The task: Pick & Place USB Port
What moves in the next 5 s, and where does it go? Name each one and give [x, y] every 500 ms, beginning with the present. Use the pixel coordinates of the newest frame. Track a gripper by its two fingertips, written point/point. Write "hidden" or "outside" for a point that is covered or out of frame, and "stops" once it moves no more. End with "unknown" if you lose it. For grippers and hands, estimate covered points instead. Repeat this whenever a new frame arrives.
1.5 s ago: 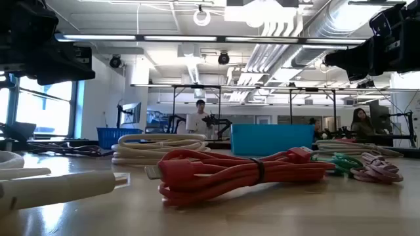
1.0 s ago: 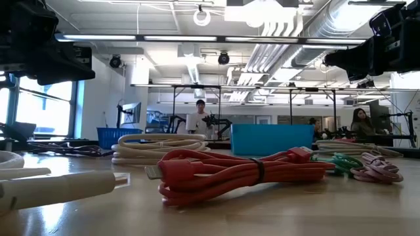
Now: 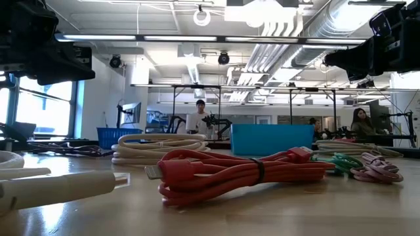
robot's left gripper: [91, 75]/[91, 75] [91, 75]/[91, 75] [91, 75]/[91, 75] [92, 72]/[92, 72] [96, 71]/[95, 71] [97, 72]/[96, 72] [107, 75]/[107, 75] [118, 38]/[115, 38] outside [177, 11]/[176, 22] [172, 27]/[173, 39]
robot's right gripper: [325, 59]/[325, 59] [325, 59]/[325, 59] [325, 59]/[325, 59] [326, 49]/[326, 49] [326, 44]/[326, 44] [322, 52]/[322, 52] [321, 64]/[321, 64] [319, 73]/[319, 73] [317, 81]/[317, 81] stops

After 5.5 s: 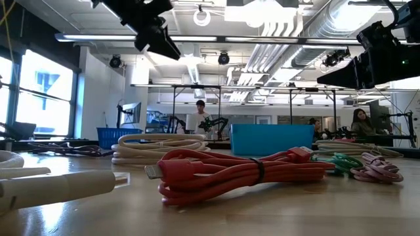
coiled white cable: [180, 142] [180, 142] [180, 142] [180, 142] [184, 134] [193, 112] [202, 90] [245, 55] [253, 52] [265, 41] [287, 33]
robot's left gripper: [181, 55]/[180, 59] [185, 101]/[182, 104] [183, 122]/[179, 124] [185, 129]/[181, 130] [185, 152]/[182, 154] [180, 152]/[179, 152] [208, 91]/[207, 92] [248, 48]/[248, 48] [254, 44]/[254, 44] [270, 26]/[270, 26] [287, 2]/[287, 3]
robot's right gripper: [318, 83]/[318, 83] [318, 83]/[318, 83] [317, 87]/[317, 87] [317, 89]/[317, 89] [317, 93]/[317, 93] [318, 93]/[318, 93] [319, 76]/[319, 76] [319, 45]/[318, 46] [315, 48]/[314, 50] [317, 37]/[312, 51] [332, 9]/[316, 32]

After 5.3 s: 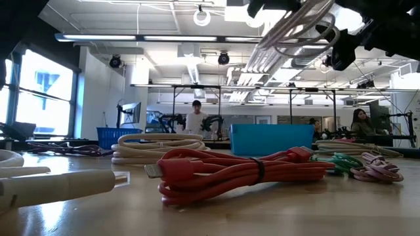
coiled white cable: [301, 28] [303, 32] [303, 43] [294, 49] [277, 63] [268, 104] hidden hidden hidden hidden hidden
robot's left gripper: [300, 8]/[300, 9] [304, 20]/[304, 20] [295, 25]/[295, 29] outside [195, 2]/[193, 4] outside outside outside [169, 4]/[164, 5] [165, 16]/[160, 18] [166, 16]/[161, 17]
robot's right gripper: [333, 1]/[315, 25] outside/[303, 17] [302, 9]/[300, 12] [285, 53]/[285, 54] [261, 58]/[261, 59] [259, 116]/[259, 116] [259, 134]/[260, 134] [272, 106]/[270, 103] [336, 103]/[318, 111] [338, 149]/[309, 140] [354, 146]/[315, 138]

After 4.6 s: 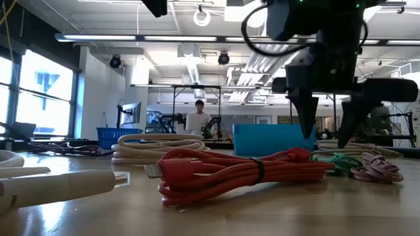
coiled green cable: [337, 165] [337, 165] [337, 165] [329, 138] [320, 73] [316, 19] [330, 6] [337, 2] stops
robot's left gripper: [165, 16]/[160, 18] [167, 15]/[162, 17] [171, 14]/[167, 15] [173, 13]/[169, 14] [182, 6]/[179, 10] outside [246, 7]/[243, 9] [256, 27]/[254, 27] [265, 21]/[265, 21] [262, 25]/[262, 26] [271, 10]/[266, 14]
robot's right gripper: [340, 146]/[309, 137] [358, 153]/[317, 145] [361, 173]/[324, 168] [330, 169]/[326, 168] [300, 102]/[299, 101] outside outside outside outside stops

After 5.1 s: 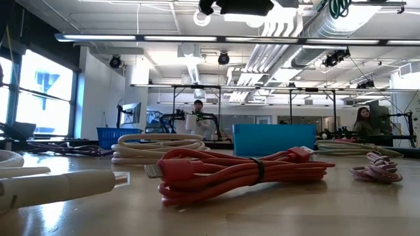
coiled green cable: [337, 3] [317, 4] [297, 5] [285, 5] [287, 7] [286, 8] [269, 21] [204, 39] [154, 74] [140, 93] [141, 102]
robot's left gripper: [271, 9]/[266, 15] outside outside outside outside outside outside [208, 40]/[208, 41] [153, 80]/[153, 80] [149, 91]/[149, 91] [153, 97]/[153, 97]
robot's right gripper: outside outside outside outside outside outside outside [304, 17]/[301, 11] [310, 25]/[308, 20] [310, 24]/[308, 20] [316, 37]/[312, 33]

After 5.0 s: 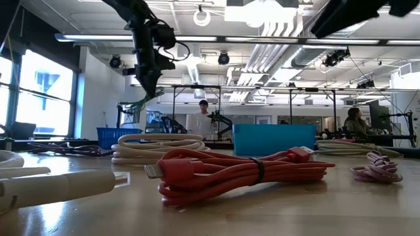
coiled green cable: [141, 102] [145, 101] [162, 85] [142, 83] [127, 86] [123, 95] [125, 96] [134, 91] [137, 92] [135, 90] [133, 89]
robot's left gripper: [153, 97]/[153, 97] [157, 97]/[157, 97] [172, 80]/[172, 80] [153, 62]/[153, 62] [136, 88]/[136, 88] [130, 97]/[130, 97] [134, 98]/[135, 98] [144, 88]/[144, 88] [142, 87]/[142, 87] [130, 95]/[130, 95] [131, 94]/[131, 94]
robot's right gripper: [316, 37]/[312, 33] [324, 66]/[319, 60] [322, 65]/[317, 59] [312, 62]/[308, 56] [298, 72]/[295, 66] [291, 74]/[287, 70] [300, 72]/[292, 69] [299, 71]/[292, 68] [285, 70]/[282, 68] [277, 72]/[275, 71] [276, 73]/[273, 72]

